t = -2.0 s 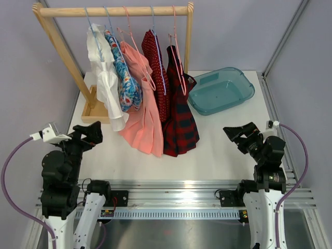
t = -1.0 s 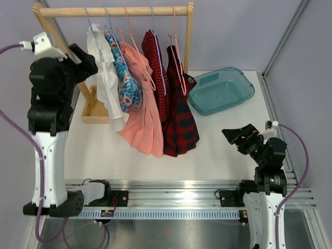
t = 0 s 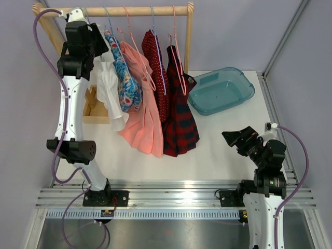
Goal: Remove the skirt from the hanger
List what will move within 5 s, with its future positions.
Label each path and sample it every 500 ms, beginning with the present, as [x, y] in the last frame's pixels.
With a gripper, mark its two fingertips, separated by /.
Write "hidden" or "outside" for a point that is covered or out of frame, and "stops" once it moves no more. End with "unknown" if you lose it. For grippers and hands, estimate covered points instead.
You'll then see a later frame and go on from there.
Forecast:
white skirt: [107, 79] [105, 82] [105, 90] [104, 100] [107, 109] [101, 111] [95, 110] [96, 109] [104, 119] [130, 133] [148, 147]
light blue wire hanger: [96, 46] [94, 47] [88, 50] [92, 67] [96, 80] [92, 84] [86, 83] [78, 78] [83, 103] [95, 135] [100, 153]
robot's left gripper: [92, 47]/[103, 43] [97, 47]/[98, 47] [94, 44]/[95, 44] [103, 68]/[103, 67] [106, 74]/[107, 74] [100, 77]/[101, 77] [99, 80]/[99, 80] [74, 69]/[74, 68] [80, 82]/[81, 82] [105, 119]/[106, 119] [111, 145]/[111, 145]
robot's right gripper: [223, 132]/[233, 139] [223, 133]/[233, 140] [225, 106]/[235, 111] [189, 84]/[200, 78] [113, 138]/[130, 125] [115, 134]/[115, 134] [119, 138]/[119, 138] [129, 165]/[129, 165] [118, 157]/[118, 157] [116, 113]/[116, 113] [138, 118]/[138, 118]

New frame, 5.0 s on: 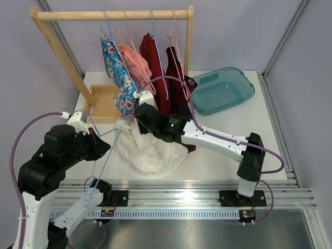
white skirt: [148, 148] [167, 134] [175, 120] [190, 139] [206, 125] [232, 69] [216, 77] [216, 88] stops
light blue wire hanger: [100, 153] [108, 148] [117, 144] [129, 153] [121, 151] [97, 139] [89, 110] [84, 62] [83, 42] [77, 43] [81, 48]
robot's left gripper: [110, 145]/[110, 145] [101, 144]/[102, 144] [111, 138]/[111, 138] [136, 158]/[137, 158] [118, 149]/[118, 149] [88, 140]/[89, 140] [79, 110]/[80, 110] [74, 63]/[75, 63] [76, 40]/[76, 40] [74, 43]/[79, 42] [69, 54]/[88, 49]
robot's right gripper: [141, 122]/[141, 122] [203, 124]/[203, 124] [223, 86]/[223, 86] [205, 101]/[205, 101] [252, 69]/[252, 69] [252, 5]/[252, 5] [235, 42]/[237, 43] [207, 95]/[220, 102] [207, 100]/[219, 106] [209, 105]/[222, 110] [211, 109]/[224, 113]

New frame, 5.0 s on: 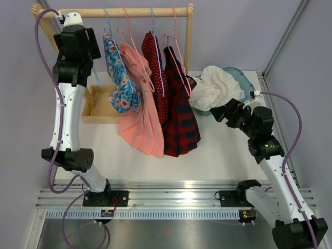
light blue wire hanger: [81, 48] [69, 52] [74, 52] stops
blue floral skirt: [121, 78] [123, 77] [126, 76] [121, 77] [120, 74] [111, 78] [104, 89] [113, 93] [113, 97] [121, 110] [162, 169]
light blue wire hanger: [117, 51] [118, 51] [119, 51] [117, 51] [114, 49] [101, 44] [89, 52] [98, 60] [102, 65] [99, 66] [90, 65]
robot's left gripper: [71, 53]/[90, 49] [100, 59]/[119, 58] [109, 63]/[126, 60] [107, 58]/[125, 54] [121, 57]/[122, 57] [98, 50]/[99, 50] [100, 65]/[100, 65] [106, 71]/[106, 71] [112, 76]/[112, 76] [105, 75]/[106, 75] [94, 73]/[95, 72]
robot's right gripper: [211, 109]/[224, 113] [215, 118]/[228, 121] [216, 122]/[230, 124] [216, 122]/[230, 125] [216, 123]/[230, 126] [215, 107]/[227, 106] [142, 125]/[155, 108] [118, 130]/[133, 113] [109, 127]/[118, 118] [132, 153]/[132, 153] [190, 161]/[190, 161]

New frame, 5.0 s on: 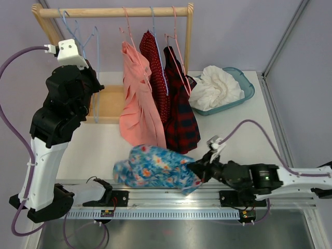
blue floral skirt: [157, 168] [208, 154] [212, 114] [261, 48] [222, 82] stops
light blue wire hanger: [90, 64] [91, 79] [94, 92] [94, 92] [95, 70] [101, 56] [106, 43] [102, 48] [99, 48] [104, 49] [105, 49]
robot's left gripper: [94, 71]/[95, 71] [96, 86]/[96, 85] [98, 96]/[98, 96] [97, 97]/[98, 97] [99, 77]/[99, 77] [94, 47]/[95, 47] [111, 51]/[112, 51] [106, 59]/[115, 57] [132, 55]/[143, 55] [140, 56]/[142, 56] [134, 54]/[134, 54]
robot's right gripper: [187, 165]/[187, 165] [219, 117]/[219, 117] [234, 72]/[234, 72] [264, 13]/[264, 13] [205, 96]/[220, 101] [206, 116]/[219, 120] [205, 122]/[217, 125] [204, 123]/[217, 125] stops

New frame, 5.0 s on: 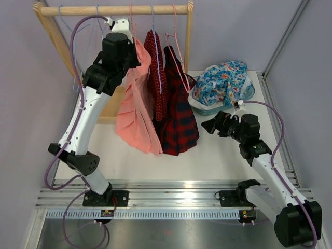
light blue wire hanger: [79, 50] [72, 53] [71, 52] [72, 53] [70, 53] [73, 53] [71, 53] [71, 53] [77, 54] stops
light blue wire hanger: [105, 49] [104, 53] [110, 49] [113, 52] [105, 52] [107, 53] [107, 53] [104, 53] [106, 53] stops
pink pleated skirt: [138, 105] [130, 108] [132, 116] [133, 119] [136, 124] [138, 132] [138, 136] [142, 137] [144, 137] [153, 145] [189, 137]
pink wire hanger: [133, 50] [114, 54] [123, 68] [124, 70] [125, 78] [128, 82] [129, 88] [114, 84] [110, 126] [107, 121] [109, 117]
robot's left gripper: [134, 54]/[134, 54] [113, 56]/[113, 56] [125, 71]/[126, 71] [124, 74]/[125, 74] [124, 80]/[125, 80] [127, 80]/[128, 80] [126, 83]/[126, 83] [112, 82]/[112, 82] [108, 124]/[109, 124] [98, 121]/[98, 121] [106, 115]/[107, 115]
robot's right gripper: [202, 123]/[214, 125] [168, 128]/[181, 117] [128, 127]/[145, 114] [124, 113]/[125, 113] [124, 119]/[124, 119] [121, 132]/[121, 132] [127, 137]/[127, 137] [137, 140]/[137, 139] [152, 108]/[152, 108] [171, 142]/[171, 142] [221, 112]/[221, 112]

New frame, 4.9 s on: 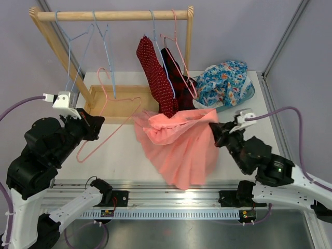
light blue wire hanger: [108, 54] [107, 54] [108, 54] [109, 54] [116, 52] [109, 53] [107, 54] [108, 52] [106, 52] [105, 52] [104, 53]
pink pleated skirt: [179, 143] [216, 119] [237, 72] [223, 77] [218, 83] stops
pink wire hanger: [108, 117] [112, 116] [115, 115] [117, 106] [116, 86] [89, 78] [86, 54] [91, 45] [95, 52] [95, 54] [94, 55]
robot's left gripper: [104, 117]/[105, 117] [110, 116]/[111, 116] [112, 117]/[112, 117] [114, 112]/[115, 112] [116, 80]/[116, 80] [88, 89]/[89, 88] [78, 51]/[79, 51] [87, 46]/[88, 46] [94, 60]/[95, 60] [82, 45]/[100, 46] [145, 53]/[159, 54]
robot's right gripper: [210, 122]/[210, 122] [237, 78]/[237, 78] [260, 10]/[260, 10] [221, 52]/[226, 54] [208, 96]/[223, 101] [208, 104]/[223, 108] [210, 105]/[225, 108] [210, 107]/[225, 110] [209, 108]/[224, 111] [209, 110]/[224, 113] [214, 113]/[229, 117]

